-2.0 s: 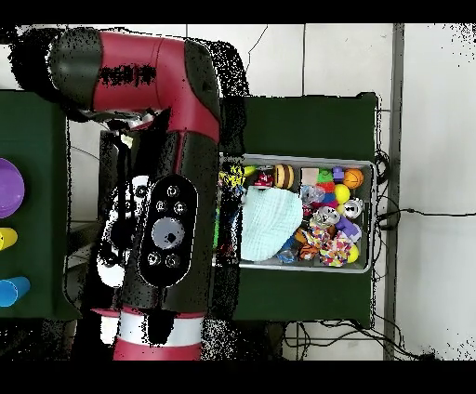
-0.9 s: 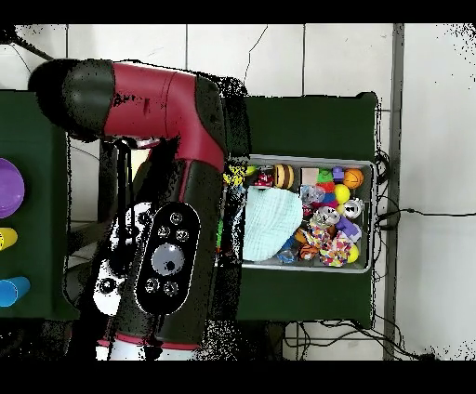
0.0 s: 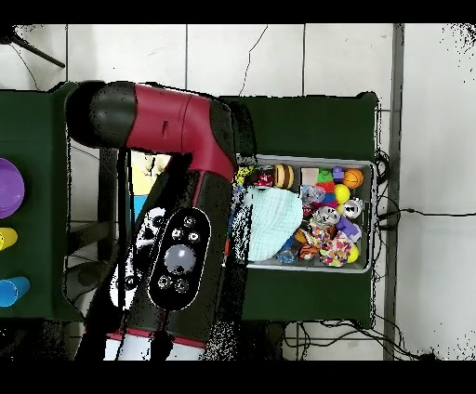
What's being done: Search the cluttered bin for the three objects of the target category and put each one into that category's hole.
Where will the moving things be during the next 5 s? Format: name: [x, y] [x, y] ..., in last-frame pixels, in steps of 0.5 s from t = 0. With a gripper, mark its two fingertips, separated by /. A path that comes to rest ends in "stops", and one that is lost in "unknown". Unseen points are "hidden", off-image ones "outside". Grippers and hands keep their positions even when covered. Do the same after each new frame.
pale yellow cloth: [157, 169] [157, 169] [157, 169] [157, 169] [157, 169] [157, 169] [157, 169] hidden hidden [152, 161] [152, 160]
gripper: [171, 130]/[171, 130] [175, 134]/[175, 134] [176, 146]/[176, 146] [170, 149]/[170, 149] [168, 150]/[168, 150] [169, 152]/[169, 152] [171, 155]/[171, 155] [161, 155]/[161, 155] [143, 153]/[143, 153] [132, 150]/[132, 150] [126, 148]/[126, 148]

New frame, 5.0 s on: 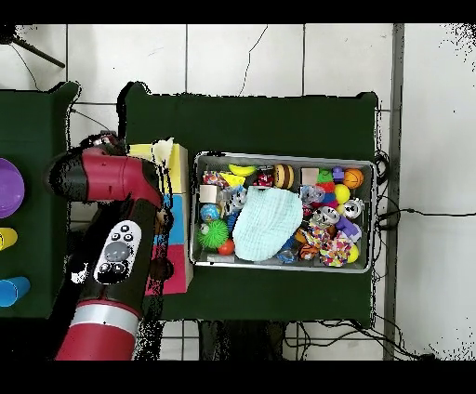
gripper: [126, 148]/[126, 148] [127, 157]/[127, 157] [132, 161]/[132, 161] [130, 152]/[130, 152] [141, 134]/[141, 134] [160, 120]/[160, 120] [170, 117]/[170, 117] [161, 114]/[161, 114] [159, 120]/[159, 120] [170, 117]/[170, 117] [180, 115]/[180, 115]

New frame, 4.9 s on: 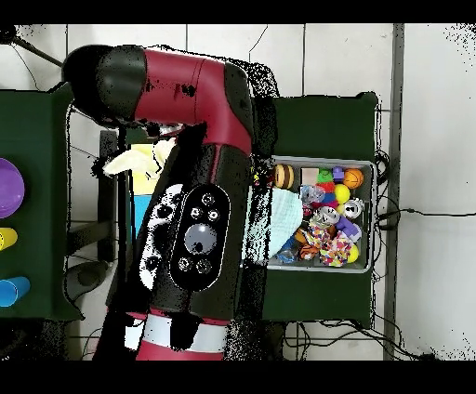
gripper: [179, 115]/[179, 115] [184, 111]/[184, 111] [184, 109]/[184, 109] [186, 119]/[186, 119] [187, 130]/[187, 130] [175, 142]/[175, 142] [149, 155]/[149, 155] [146, 157]/[146, 157] [155, 162]/[155, 162] stops

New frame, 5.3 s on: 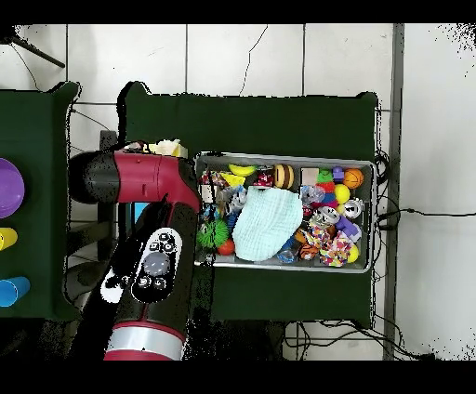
gripper: [156, 158]/[156, 158] [155, 155]/[155, 155] [154, 155]/[154, 155] [155, 156]/[155, 156] [151, 159]/[151, 159] [144, 165]/[144, 165] [140, 177]/[140, 177] [153, 180]/[153, 180] [165, 179]/[165, 179] [159, 181]/[159, 181] [156, 177]/[156, 177]

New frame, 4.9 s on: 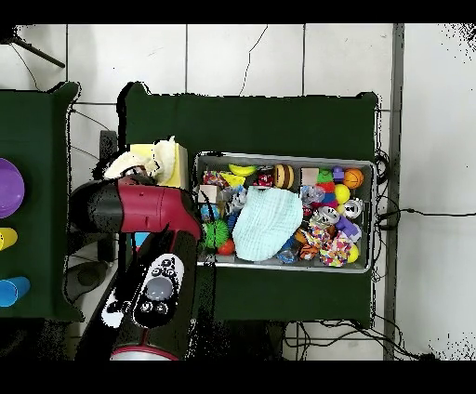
pale yellow cloth: [146, 162] [145, 164] [145, 172] [145, 172] [145, 172] [145, 172] [145, 172] hidden hidden hidden hidden
gripper: [156, 179]/[156, 179] [160, 174]/[160, 174] [162, 164]/[162, 164] [162, 163]/[162, 163] [157, 173]/[157, 173] [154, 178]/[154, 178] [149, 169]/[149, 169] [150, 150]/[150, 150] [152, 147]/[152, 147] [157, 156]/[157, 156] [157, 162]/[157, 162]

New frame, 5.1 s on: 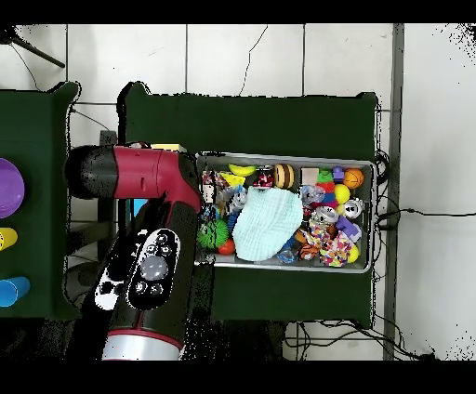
gripper: [158, 163]/[158, 163] [161, 168]/[161, 168] [161, 163]/[161, 163] [164, 158]/[164, 158] [163, 158]/[163, 158] [160, 161]/[160, 161] [153, 161]/[153, 161] [143, 140]/[143, 140] [147, 124]/[147, 124] [159, 123]/[159, 123] [165, 134]/[165, 134]

